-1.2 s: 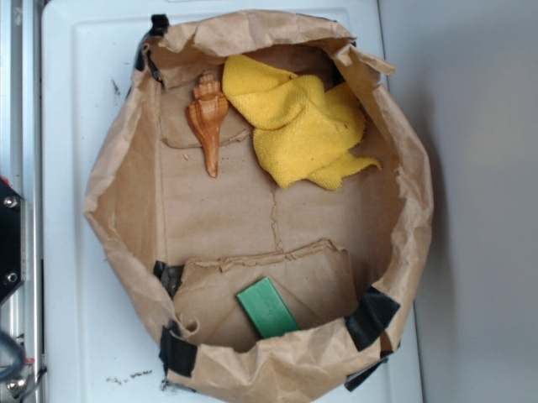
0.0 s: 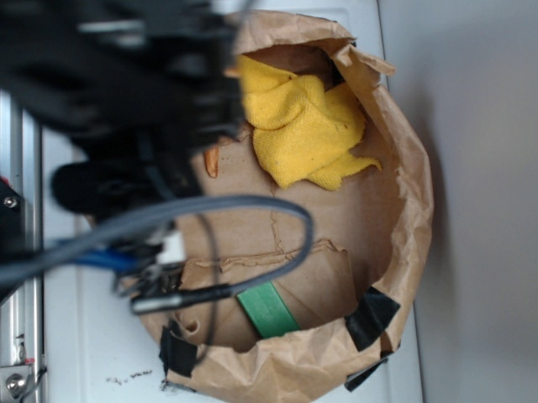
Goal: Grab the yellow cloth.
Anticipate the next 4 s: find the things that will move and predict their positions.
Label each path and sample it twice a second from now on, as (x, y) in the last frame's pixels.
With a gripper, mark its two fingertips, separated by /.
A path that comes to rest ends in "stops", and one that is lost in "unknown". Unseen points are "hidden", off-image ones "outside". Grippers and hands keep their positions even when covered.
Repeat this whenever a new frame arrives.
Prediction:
yellow cloth: (298, 123) (298, 123) (298, 123) (298, 123) (298, 123) (298, 123) (296, 123) (291, 126) (284, 130)
black robot gripper: (164, 201)/(185, 113) (246, 175)/(286, 102) (257, 172)/(299, 101) (265, 180)/(301, 116) (286, 175)/(317, 118) (321, 153)/(345, 102) (304, 144)/(321, 106) (293, 134)/(301, 113) (291, 131)/(299, 112)

